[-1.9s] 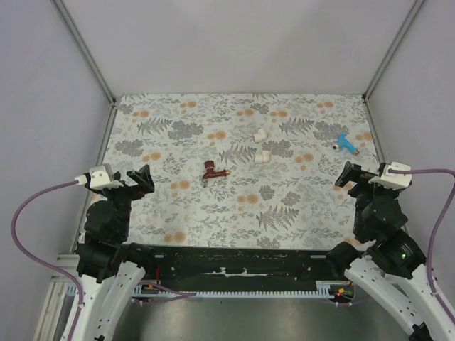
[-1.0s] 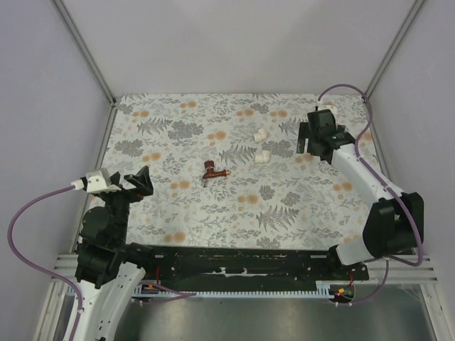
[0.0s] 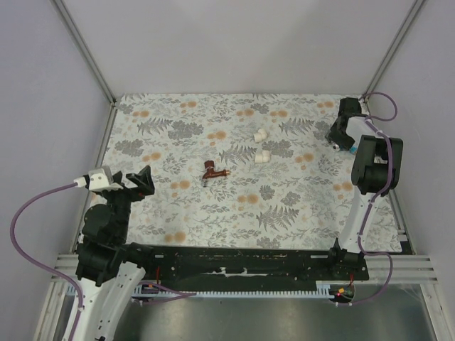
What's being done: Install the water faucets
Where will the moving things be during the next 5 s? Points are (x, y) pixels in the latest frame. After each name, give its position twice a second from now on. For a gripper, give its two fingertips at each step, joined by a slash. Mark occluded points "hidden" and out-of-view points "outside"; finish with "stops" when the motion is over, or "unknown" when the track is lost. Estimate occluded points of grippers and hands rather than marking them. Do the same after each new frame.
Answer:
blue faucet: (346, 144) (329, 151) (277, 155) (256, 166) (239, 178) (226, 183) hidden (216, 178) (239, 166) (240, 173) (243, 172)
robot's left gripper: (121, 171)/(147, 165) (135, 169)/(160, 166) (171, 167)/(188, 167) (210, 172)/(223, 170) (223, 174)/(232, 172) (221, 177)/(223, 177) (210, 178)/(213, 177) (208, 178)/(212, 176) (192, 168)/(210, 170) (206, 161)/(223, 177) (219, 165)/(233, 184)
robot's right gripper: (333, 143)/(345, 150) (317, 153)/(327, 156) (271, 163)/(281, 160) (239, 189)/(246, 181) (231, 195)/(237, 186) (225, 199)/(238, 180) (217, 197)/(232, 180) (221, 192)/(228, 184) (236, 178)/(244, 172) (236, 188)/(243, 182) (239, 188)/(245, 185)

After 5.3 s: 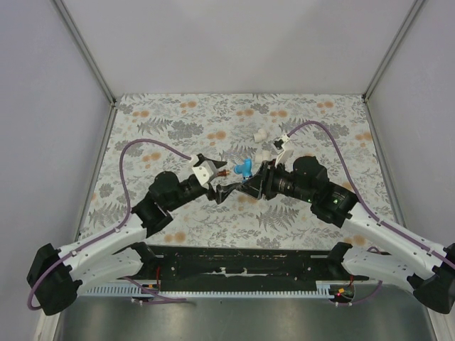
blue faucet: (244, 171) (243, 168) (239, 163) (232, 170) (230, 183) (230, 183) (233, 181) (236, 180) stops
robot's left gripper: (227, 163)/(240, 182) (241, 166)/(243, 169) (236, 160)/(239, 165) (225, 182)/(227, 186) (222, 192)/(224, 196) (225, 193)/(226, 197) (215, 175)/(223, 191) (221, 166)/(228, 188) (228, 171)/(232, 189) (230, 183)/(231, 187) (229, 187)/(230, 192)
robot's right gripper: (238, 187)/(245, 185) (236, 186)/(243, 184) (241, 178)/(260, 165) (252, 194)/(260, 164) (238, 204)/(233, 173) (228, 203)/(223, 180) (227, 187)/(228, 174) (228, 177)/(235, 167) (228, 174)/(235, 167) (230, 172)/(237, 164) (237, 195)/(239, 176)

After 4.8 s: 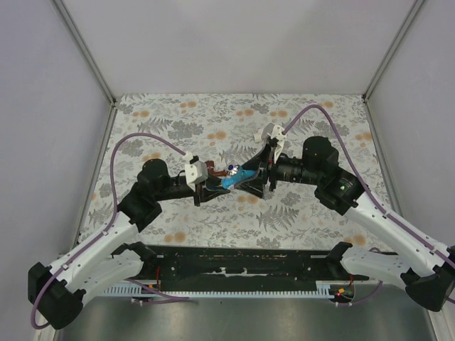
blue faucet: (237, 177) (237, 178) (244, 172) (254, 165) (270, 159) (296, 165) (321, 171) (332, 173) stops
robot's left gripper: (229, 185)/(230, 189) (230, 187)/(231, 191) (231, 189)/(231, 194) (230, 188)/(231, 193) (212, 154)/(230, 170) (236, 147)/(256, 156) (257, 149)/(271, 156) (261, 154)/(269, 158) (238, 184)/(246, 190) (231, 188)/(246, 198) (234, 192)/(246, 201)
robot's right gripper: (235, 185)/(241, 167) (235, 198)/(234, 181) (234, 195)/(233, 184) (233, 190)/(233, 183) (268, 166)/(273, 161) (317, 167)/(326, 165) (327, 177)/(336, 175) stops

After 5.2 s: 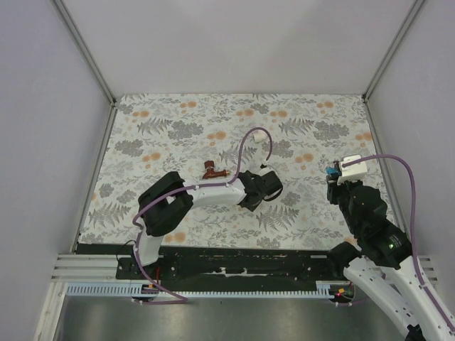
robot's left gripper: (235, 192)/(247, 202) (237, 197)/(242, 201) (241, 184)/(246, 185) (245, 188)/(249, 188) (242, 189)/(246, 188) (234, 192)/(244, 188) (226, 180)/(239, 181) (211, 162)/(232, 173) (225, 165)/(235, 187) (242, 182)/(241, 205) (246, 189)/(243, 209)

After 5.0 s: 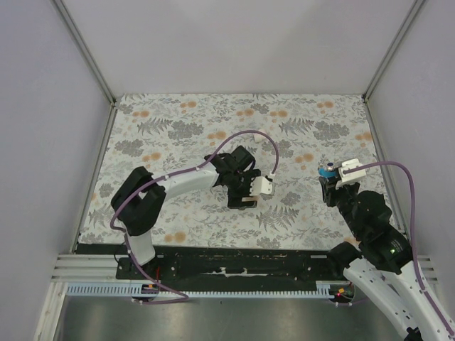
blue faucet: (328, 173) (328, 173) (328, 173) (328, 173) (328, 173) (328, 173) (328, 173) (324, 173) (311, 173) (284, 172) (265, 165)
white pipe elbow: (245, 199) (243, 201) (242, 202) (244, 202) (249, 196) hidden hidden hidden hidden (218, 170) (218, 159)
robot's left gripper: (246, 189)/(243, 209) (241, 190)/(239, 210) (237, 194)/(237, 213) (230, 207)/(232, 225) (236, 193)/(245, 209) (236, 199)/(248, 212) (235, 203)/(244, 214) (236, 206)/(242, 214) (235, 200)/(242, 207) (214, 170)/(221, 174) (218, 157)/(222, 161)
robot's right gripper: (321, 177)/(329, 174) (320, 177)/(328, 175) (320, 177)/(328, 174) (320, 177)/(328, 174) (320, 177)/(328, 174) (320, 177)/(329, 174) (320, 177)/(328, 175) (320, 177)/(328, 175) (305, 180)/(313, 177) (277, 182)/(282, 177) (257, 174)/(260, 166)

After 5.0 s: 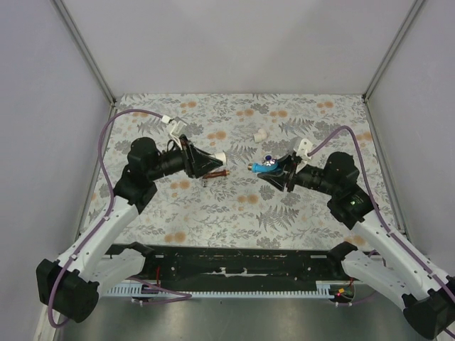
blue faucet: (265, 166) (260, 157) (256, 152) (254, 147) (253, 152) (254, 151) (252, 149) (252, 148) (252, 146) stops
white pipe elbow: (218, 159) (222, 151) (219, 149) (218, 146) (218, 147) (217, 149) (216, 149) (217, 148) (217, 147) stops
robot's left gripper: (217, 158)/(221, 162) (225, 149)/(225, 152) (223, 147)/(223, 146) (225, 146)/(223, 140) (224, 148)/(222, 142) (224, 149)/(222, 143) (223, 151)/(222, 144) (224, 150)/(222, 143) (224, 149)/(223, 142) (225, 148)/(224, 141) (224, 144)/(223, 138)
robot's right gripper: (259, 174)/(262, 167) (253, 162)/(254, 152) (249, 156)/(249, 146) (245, 149)/(246, 139) (246, 153)/(246, 143) (245, 152)/(245, 142) (243, 149)/(243, 139) (242, 149)/(241, 139) stops

